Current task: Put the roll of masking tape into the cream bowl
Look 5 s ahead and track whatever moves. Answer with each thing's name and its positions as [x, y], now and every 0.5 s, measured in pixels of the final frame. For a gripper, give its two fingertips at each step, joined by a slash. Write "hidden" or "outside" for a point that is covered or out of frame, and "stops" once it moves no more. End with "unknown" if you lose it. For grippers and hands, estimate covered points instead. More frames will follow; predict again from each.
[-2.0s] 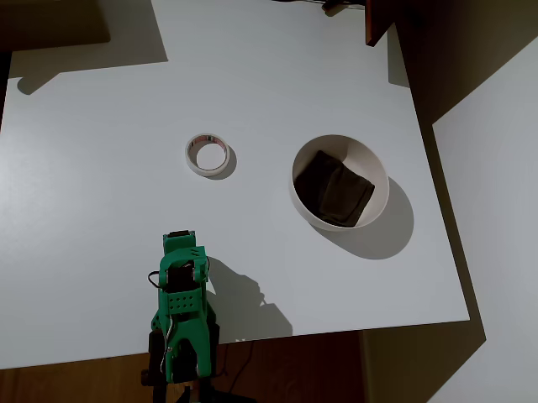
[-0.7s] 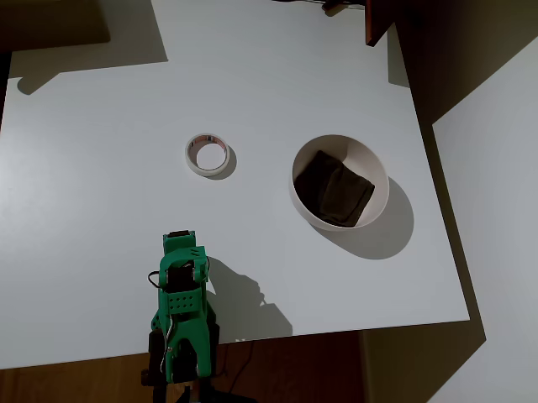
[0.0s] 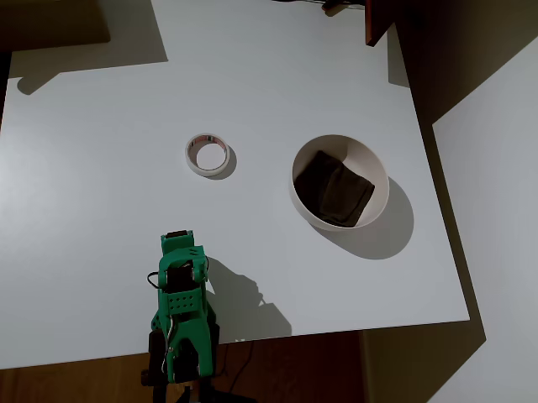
roll of masking tape: [208, 155] [208, 155] [208, 155] [208, 155] [208, 155] [208, 155] [208, 155] [206, 156] [201, 148] [196, 131] [239, 127]
gripper: [181, 238]/[180, 237] [181, 236]/[181, 235] [195, 202]/[195, 202] [219, 177]/[219, 174] [211, 175]/[215, 154] [214, 181]/[218, 162] [212, 183]/[215, 166] [209, 184]/[209, 182] [201, 175]/[202, 172] [191, 150]/[191, 146] [227, 152]/[228, 149]

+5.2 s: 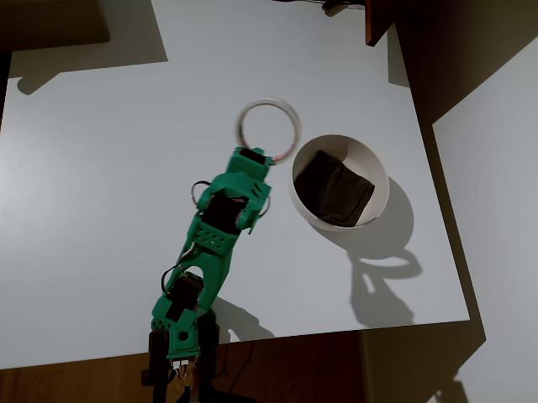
roll of masking tape: [268, 130] [326, 156] [348, 178] [336, 189] stops
gripper: [261, 156]/[263, 153] [337, 175]/[340, 173] [337, 193]/[339, 190] [340, 191]/[348, 185] [322, 172]/[322, 172] [241, 138]/[241, 138] [172, 173]/[172, 173] [177, 210]/[177, 210] [179, 226]/[179, 226] [180, 234]/[180, 234] [182, 238]/[182, 235]

